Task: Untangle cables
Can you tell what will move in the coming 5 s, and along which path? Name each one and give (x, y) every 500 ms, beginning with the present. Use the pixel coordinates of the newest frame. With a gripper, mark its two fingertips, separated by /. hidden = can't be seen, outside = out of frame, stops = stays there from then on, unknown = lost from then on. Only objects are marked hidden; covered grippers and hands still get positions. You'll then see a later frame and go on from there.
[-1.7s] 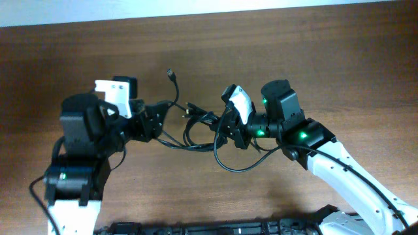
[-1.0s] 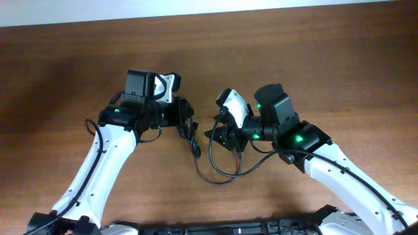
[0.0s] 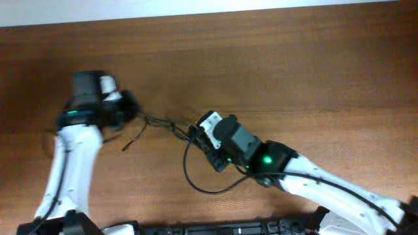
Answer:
long black cable: (180, 132) (194, 120) (207, 108) (216, 102) (224, 95) (233, 89) (225, 110) (205, 149) (205, 151) stops
coiled black cable: (176, 129) (197, 114) (214, 100) (220, 96) (225, 91) (232, 86) (228, 90) (214, 103) (213, 103) (212, 105) (207, 106)
wavy black cable: (162, 131) (174, 129) (186, 125) (199, 114) (213, 103) (223, 96) (218, 102) (204, 115) (201, 118) (199, 120) (192, 122)
robot's left gripper: (143, 107)/(143, 107) (133, 105)/(147, 95) (137, 109)/(150, 87) (181, 123)/(202, 111) (208, 100)/(231, 103) (228, 107)/(228, 107) (181, 121)/(198, 125) (178, 102)/(198, 119) (201, 100)/(202, 100) (206, 102)/(215, 118) (170, 96)/(170, 96)
robot's right gripper: (204, 144)/(205, 144) (210, 144)/(211, 144) (233, 89)/(233, 89) (232, 86)/(232, 86) (237, 87)/(237, 87) (236, 89)/(236, 89) (260, 77)/(260, 77) (225, 116)/(225, 116) (223, 115)/(223, 115) (222, 121)/(222, 121) (204, 122)/(219, 110)

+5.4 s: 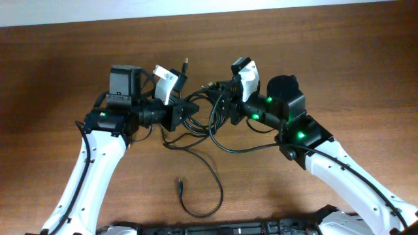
long black cable: (202, 155) (202, 160) (208, 165) (206, 162) (202, 157) (201, 153) (201, 155) (203, 156) (204, 159) (208, 155) (210, 153)
coiled black cable: (203, 106) (204, 119) (216, 131) (209, 123) (196, 110) (192, 104) (192, 106) (195, 110) (197, 115) (210, 111) (220, 108)
wavy black cable: (187, 124) (189, 134) (196, 143) (189, 138) (179, 129) (174, 126) (172, 128) (174, 131) (177, 135) (190, 127) (204, 124)
robot's left gripper: (196, 107)/(197, 108) (198, 120)/(198, 121) (206, 127)/(206, 127) (192, 122)/(193, 122) (187, 118)/(188, 118) (186, 106)/(187, 106) (153, 94)/(167, 95) (171, 76)/(180, 76) (177, 93)/(178, 93) (200, 100)/(200, 100) (216, 108)/(216, 108)
robot's right gripper: (208, 92)/(216, 85) (211, 103)/(220, 93) (213, 106)/(221, 97) (228, 106)/(236, 97) (213, 122)/(219, 113) (201, 111)/(206, 106) (208, 106)/(208, 106) (206, 116)/(206, 115) (210, 119)/(210, 119) (227, 105)/(227, 105) (227, 100)/(227, 100)

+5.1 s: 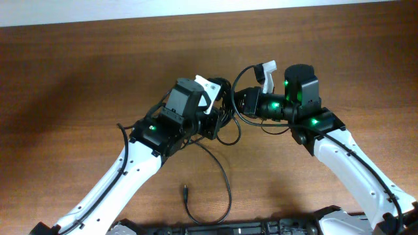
long black cable: (211, 153) (208, 151) (205, 149) (202, 148) (206, 153) (216, 151) (216, 152) (216, 153) (220, 149) (219, 154) (219, 155)
coiled black cable: (222, 108) (207, 104) (192, 100) (176, 97) (176, 99) (191, 102) (193, 104) (194, 105) (199, 104) (189, 117) (191, 117)
wavy black cable: (206, 124) (194, 126) (182, 128) (170, 131) (183, 137) (194, 134) (195, 134) (196, 134) (206, 125) (210, 119) (210, 119)
robot's left gripper: (221, 113)/(221, 113) (171, 101)/(203, 110) (197, 107)/(197, 107) (169, 100)/(169, 100) (147, 101)/(147, 101) (178, 99)/(178, 99) (181, 100)/(181, 100) (178, 100)/(178, 100) (190, 104)/(190, 104) (164, 96)/(173, 98) (132, 111)/(159, 99)
robot's right gripper: (225, 99)/(225, 99) (224, 101)/(224, 101) (217, 111)/(220, 105) (184, 122)/(186, 120) (253, 106)/(254, 105) (215, 111)/(230, 101) (208, 100)/(221, 93) (208, 99)/(221, 92) (226, 104)/(235, 102) (242, 111)/(253, 107) (186, 128)/(198, 127)

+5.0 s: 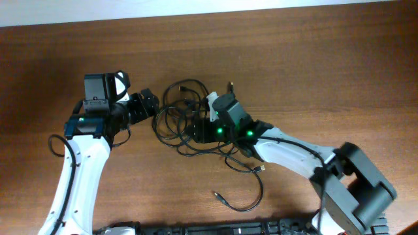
long black cable: (219, 155) (234, 147) (342, 89) (384, 59) (381, 48) (379, 38) stops
coiled black cable: (191, 117) (186, 114) (191, 118) (193, 119) (193, 119) (192, 119) (193, 119) (199, 119) (204, 121) (204, 131) (204, 130)
wavy black cable: (210, 119) (210, 118) (215, 118) (216, 117) (216, 117) (216, 117) (217, 118) (219, 121) (220, 123) (215, 127) (201, 112)
robot's left gripper: (132, 111)/(159, 99) (154, 133)/(167, 127) (155, 131)/(166, 126) (148, 132)/(173, 120) (147, 132)/(173, 120) (148, 131)/(173, 119) (95, 111)/(126, 94) (111, 117)/(139, 99) (181, 98)/(195, 88) (176, 109)/(176, 109) (167, 73)/(167, 73)
robot's right gripper: (186, 128)/(198, 127) (213, 112)/(213, 112) (383, 27)/(383, 27) outside (375, 14)/(390, 15) (295, 40)/(323, 40) (177, 124)/(190, 115) (202, 95)/(202, 95) (204, 96)/(204, 96) outside (235, 90)/(257, 90)

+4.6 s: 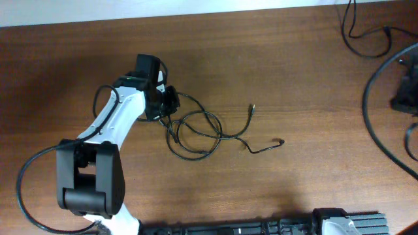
coiled black cable: (204, 133) (204, 129) (201, 123) (323, 107) (377, 109) (384, 122) (392, 136) stops
wavy black cable: (214, 127) (197, 108) (197, 108) (171, 111) (174, 109) (196, 105) (219, 100) (202, 106) (246, 96) (235, 105) (230, 111)
robot's left gripper: (176, 109)/(176, 109) (165, 73)/(165, 73) (164, 73)/(164, 73) (118, 108)/(118, 108) (118, 109)/(118, 109) (122, 109)/(122, 109) (185, 98)/(210, 95) (125, 112)/(153, 96) stops
robot's right gripper: (409, 51)/outside (213, 104)/(232, 98) (210, 112)/(210, 112) (376, 63)/(376, 63) outside outside (310, 68)/(341, 81) (263, 84)/(290, 87) (300, 73)/(300, 73) (229, 118)/(229, 118) (245, 97)/(275, 90)

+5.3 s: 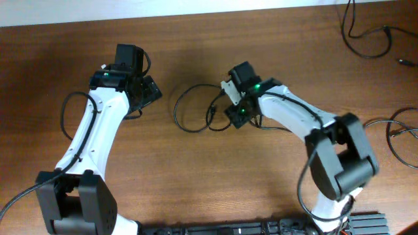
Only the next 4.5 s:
wavy black cable: (230, 111) (285, 67) (307, 57) (307, 67) stops
robot's left gripper: (123, 112)/(151, 95) (123, 112)/(151, 95) (123, 112)/(151, 95) (123, 112)/(151, 95) (123, 112)/(151, 95) (123, 112)/(151, 95) (123, 112)/(151, 95) (123, 112)/(151, 95) (131, 102)/(162, 88) (115, 139)/(144, 127)
robot's right gripper: (232, 119)/(247, 108) (284, 46)/(284, 46) (316, 52)/(320, 52) (348, 57)/(394, 59) (316, 158)/(357, 157) (286, 131)/(320, 122) (293, 129)/(328, 123) (298, 127)/(332, 125) stops

